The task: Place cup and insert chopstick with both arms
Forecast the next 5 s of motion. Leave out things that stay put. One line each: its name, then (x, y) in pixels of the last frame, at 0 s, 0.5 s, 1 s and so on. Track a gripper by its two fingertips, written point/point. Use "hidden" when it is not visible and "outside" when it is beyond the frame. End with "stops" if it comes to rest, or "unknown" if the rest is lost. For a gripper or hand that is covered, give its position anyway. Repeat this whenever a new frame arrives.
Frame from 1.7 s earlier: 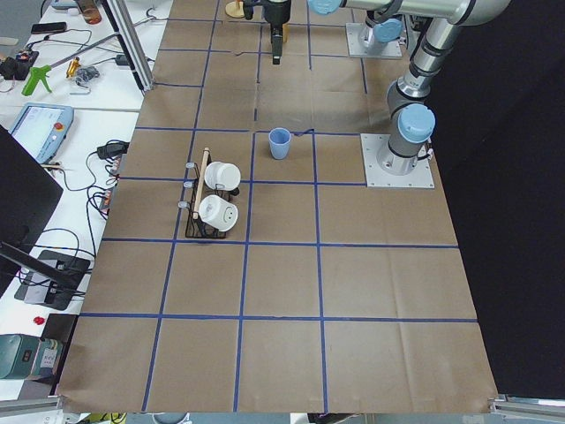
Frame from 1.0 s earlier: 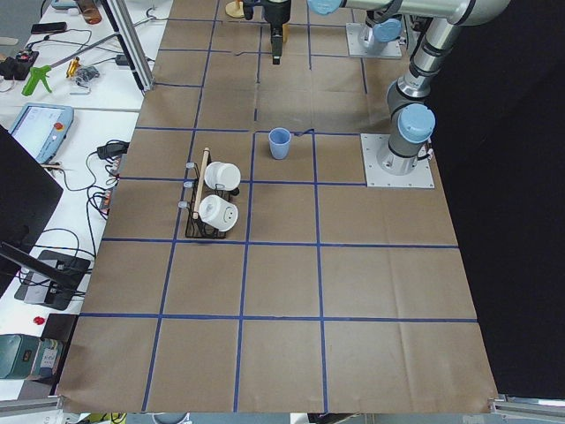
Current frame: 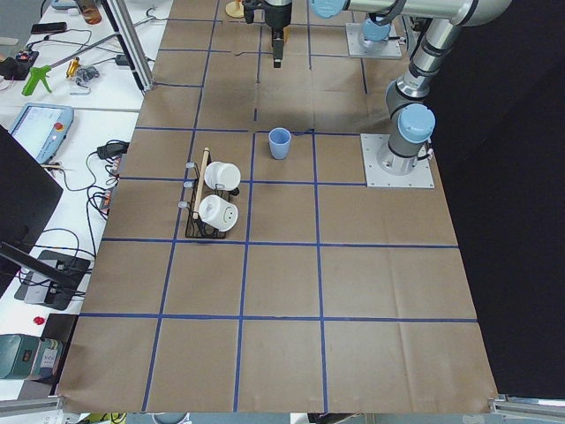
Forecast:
light blue cup: (279, 143) (279, 143) (279, 143) (279, 143) (275, 140) (268, 124) (260, 102) (253, 80) stops
robot's left gripper: (277, 69)/(276, 52) (276, 103)/(277, 85) (277, 135)/(278, 117) (279, 143)/(280, 129) (277, 136)/(277, 132) (263, 106)/(263, 105) (254, 79)/(254, 78) (252, 70)/(252, 69) (256, 74)/(254, 67) (256, 61)/(253, 47) (260, 49)/(260, 34)
robot's right gripper: outside outside (266, 4)/outside (266, 3)/outside outside outside outside outside outside outside outside

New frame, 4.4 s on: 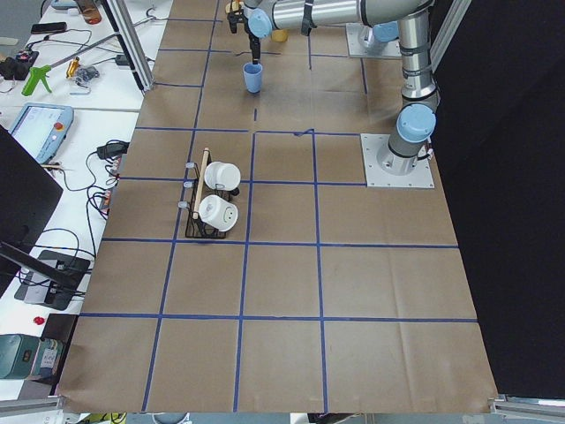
pink chopstick: hidden hidden (246, 23) (245, 31) (244, 43) (243, 55) (242, 57) stops
robot's left gripper: (256, 65)/(253, 51) (258, 51)/(258, 36) (264, 49)/(267, 32) (272, 63)/(274, 46) stops
robot's right gripper: outside outside outside (224, 14)/(225, 13) (224, 30)/(225, 29) (228, 41)/(229, 40) (231, 46)/(232, 44) (226, 39)/(230, 29) outside outside outside

